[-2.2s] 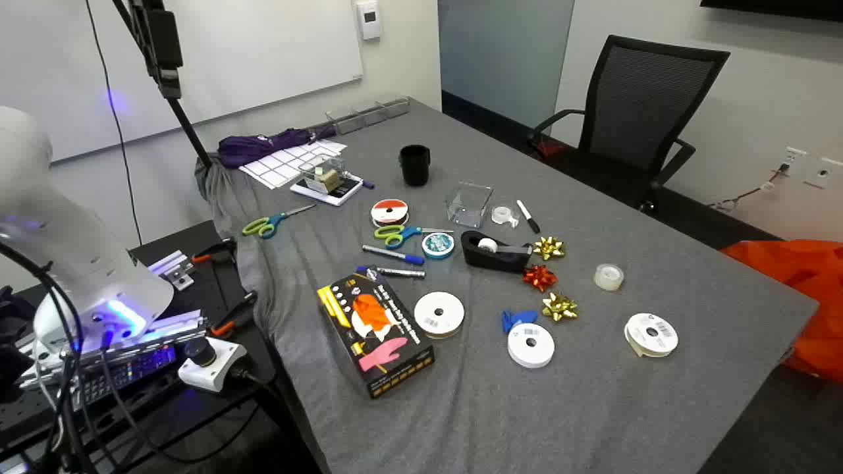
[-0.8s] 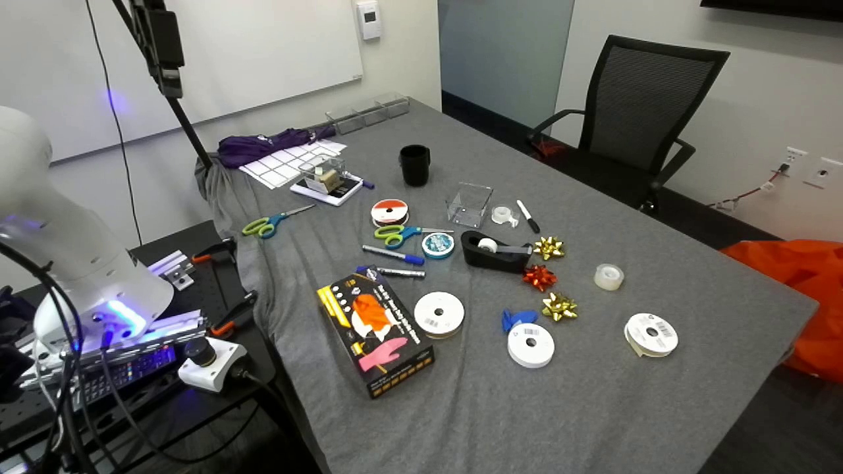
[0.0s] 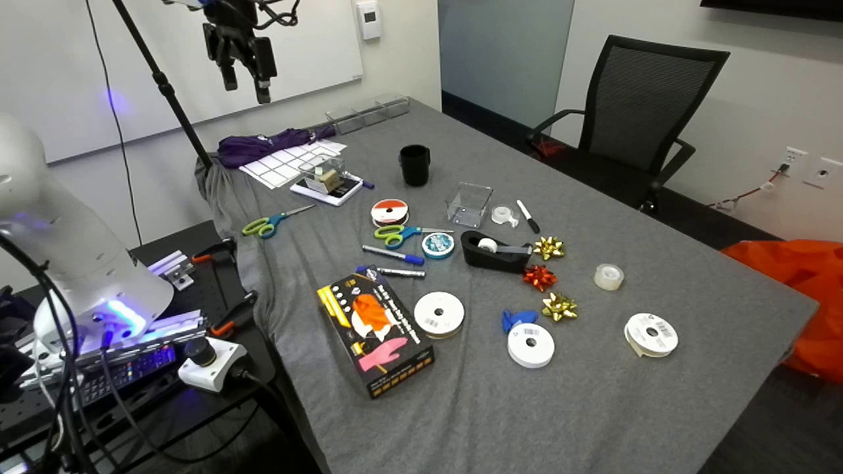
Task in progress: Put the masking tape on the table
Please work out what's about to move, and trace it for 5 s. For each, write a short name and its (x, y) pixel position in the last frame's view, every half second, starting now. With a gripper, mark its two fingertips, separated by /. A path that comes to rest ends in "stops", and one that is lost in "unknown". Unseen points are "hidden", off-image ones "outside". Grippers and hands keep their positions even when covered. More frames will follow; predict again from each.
gripper: (264, 100)/(234, 89) (276, 113)/(242, 108) (276, 112)/(242, 107) (287, 111)/(254, 103) (304, 123)/(270, 113) (322, 123)/(287, 117) (322, 122)/(288, 116) (329, 134)/(298, 129) (331, 146)/(301, 143) (324, 154)/(309, 152) (324, 163)/(314, 163)

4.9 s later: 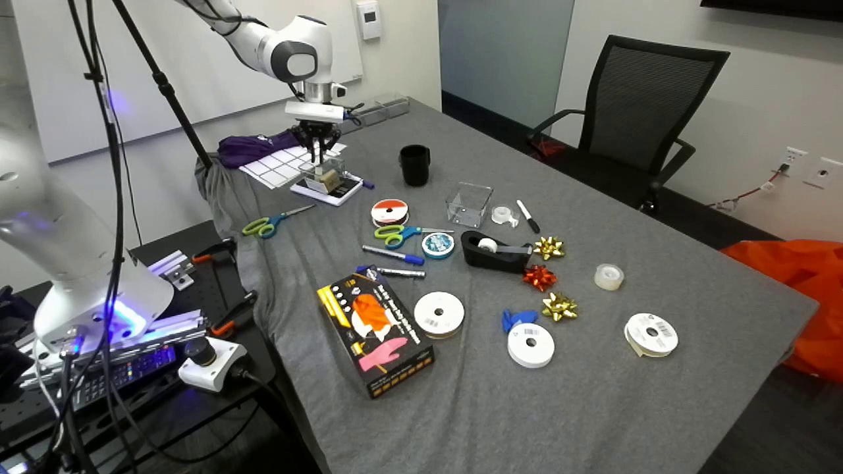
small whitish tape roll: (319, 175) (319, 175) (319, 175) (319, 175) (319, 175) (318, 165) (325, 148) (347, 140) (369, 132) (381, 158) (385, 166)
gripper: (322, 161)/(315, 161) (326, 168)/(315, 167) (330, 167)/(311, 167) (327, 170)/(313, 170) (325, 175)/(315, 174) (323, 169)/(315, 169) (321, 136)/(313, 136) (337, 117)/(330, 117) (373, 129)/(366, 130) (385, 156)/(379, 158) (390, 165)/(375, 170)

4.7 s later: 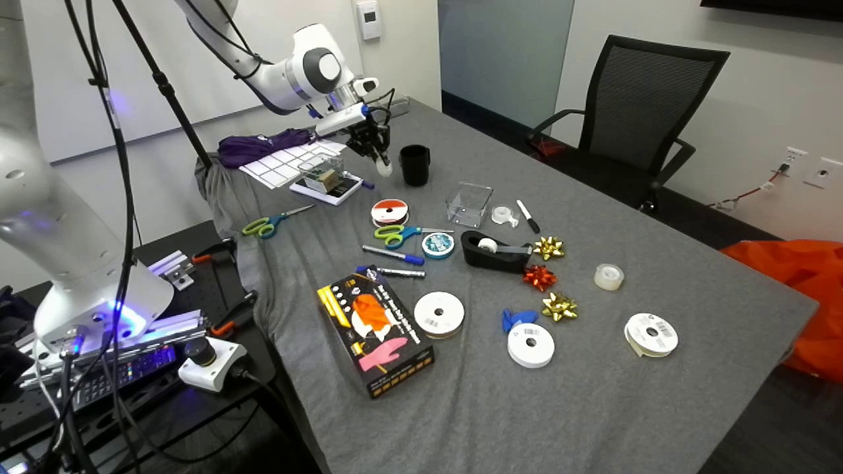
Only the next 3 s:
small whitish tape roll: (383, 166) (385, 167) (387, 169) (383, 183) (370, 196) stops
gripper: (387, 162)/(380, 164) (392, 164)/(373, 170) (390, 166)/(365, 174) (387, 180)/(362, 186) (373, 186)/(345, 184) (371, 179)/(343, 176) (370, 159)/(341, 158)

